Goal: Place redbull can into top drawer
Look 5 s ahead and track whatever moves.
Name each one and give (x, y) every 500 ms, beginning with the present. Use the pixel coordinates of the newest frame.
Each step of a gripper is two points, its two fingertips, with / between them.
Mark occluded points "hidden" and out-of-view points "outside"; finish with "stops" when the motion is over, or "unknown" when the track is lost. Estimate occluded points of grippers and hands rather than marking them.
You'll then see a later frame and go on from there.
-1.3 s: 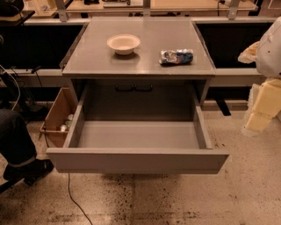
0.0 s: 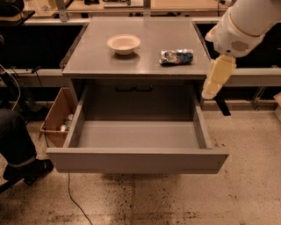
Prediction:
crushed blue and silver Red Bull can: (176, 57) (176, 57) (176, 57) (176, 57) (176, 57) (175, 58) (175, 59) (176, 60) (183, 59) (191, 58) (195, 57)
robot gripper: (207, 97)/(206, 38) (189, 86)/(190, 35) (175, 80)/(178, 36) (168, 78)/(173, 40) (167, 76)/(175, 42) (166, 75)/(174, 47) (168, 71)/(174, 52) (172, 67)/(176, 54) (177, 68)/(180, 54) (183, 67)/(186, 52) (186, 67)/(189, 52)

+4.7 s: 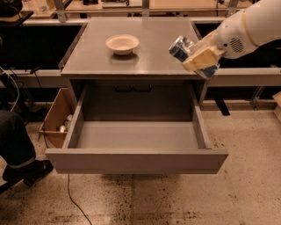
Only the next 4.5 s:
crushed blue and silver Red Bull can: (194, 57) (192, 63) (183, 88) (175, 113) (168, 128) (164, 133) (162, 135) (157, 136) stops
robot gripper: (185, 67)/(188, 52) (183, 73)/(186, 57) (175, 97)/(178, 83) (167, 121)/(170, 108) (162, 135)/(164, 123) (158, 140)/(161, 128) (155, 142)/(159, 131) (150, 143)/(156, 131) (143, 144)/(154, 126) (145, 141)/(156, 123)

